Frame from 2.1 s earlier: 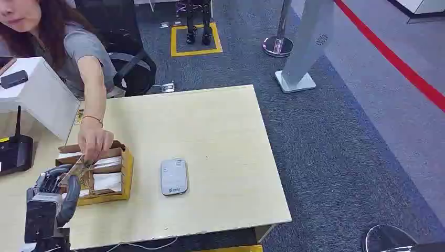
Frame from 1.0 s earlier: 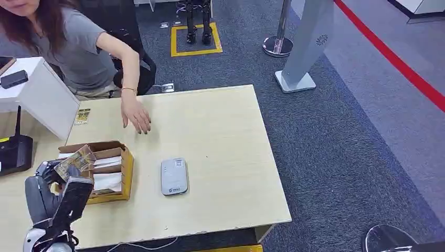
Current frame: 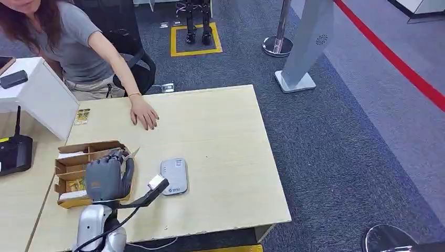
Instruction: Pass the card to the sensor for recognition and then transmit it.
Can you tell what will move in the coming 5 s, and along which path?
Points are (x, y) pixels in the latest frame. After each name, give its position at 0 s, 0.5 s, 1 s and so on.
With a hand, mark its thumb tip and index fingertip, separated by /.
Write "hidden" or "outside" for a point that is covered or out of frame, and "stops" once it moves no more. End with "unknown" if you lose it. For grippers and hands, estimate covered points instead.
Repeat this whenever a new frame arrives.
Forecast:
yellow printed card: (127, 157) (143, 171) (149, 172) (154, 173) (158, 173) (160, 171) (162, 171) hidden hidden (151, 168) (135, 146)
left robot hand: (130, 160)/(125, 153) (149, 174)/(147, 166) (152, 175)/(152, 167) (155, 176)/(156, 168) (157, 176)/(160, 169) (159, 175)/(162, 168) (161, 174)/(164, 168) (167, 182)/(172, 176) (171, 189)/(177, 183) (157, 181)/(162, 175) (132, 153)/(135, 146)

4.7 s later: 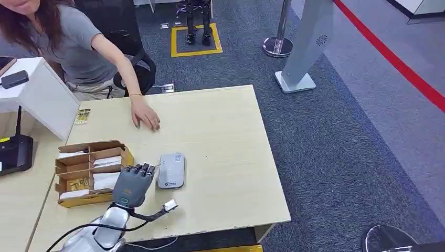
yellow printed card: (151, 168) (124, 131) (97, 118) (87, 117) (80, 111) (94, 106) (113, 108) stops
left robot hand: (148, 174)/(152, 168) (121, 139)/(124, 132) (96, 126)/(94, 120) (86, 126)/(83, 120) (79, 128)/(71, 109) (86, 134)/(72, 99) (67, 149)/(45, 129) (41, 174)/(8, 168) (57, 199)/(11, 185) (70, 204)/(18, 176) (83, 201)/(47, 166)
human hand on the right: (138, 127)/(152, 129) (133, 118)/(138, 139) (96, 100)/(106, 116) (87, 104)/(94, 115) (79, 105)/(85, 111) (89, 99)/(96, 104) (109, 103)/(116, 108) (117, 114)/(124, 121) (124, 121)/(131, 130) stops

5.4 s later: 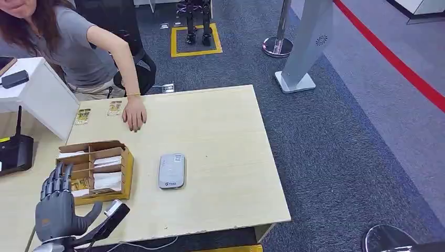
left robot hand: (99, 203)/(70, 165) (100, 205)/(74, 168) (103, 206)/(82, 167) (105, 207)/(90, 166) (107, 209)/(96, 167) (107, 212)/(98, 170) (104, 209)/(95, 167) (99, 203)/(88, 162) (100, 197)/(93, 167) (102, 191)/(98, 172) (106, 185)/(105, 175)

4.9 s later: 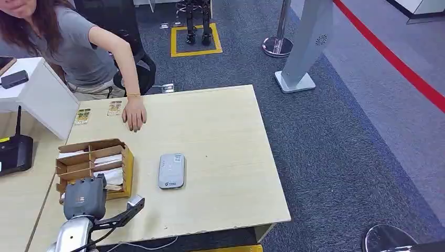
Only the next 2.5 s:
yellow printed card: hidden (130, 175) (112, 125) (69, 86) (49, 103) (55, 103)
left robot hand: (103, 187)/(102, 176) (118, 181)/(119, 171) (107, 131)/(105, 121) (64, 92)/(60, 81) (45, 113)/(37, 96) (49, 122)/(31, 92)
human hand on the right: (124, 121)/(131, 130) (125, 121)/(131, 130) (116, 128)/(131, 137) (90, 122)/(108, 130) (66, 96)/(72, 104) (60, 99)/(64, 106)

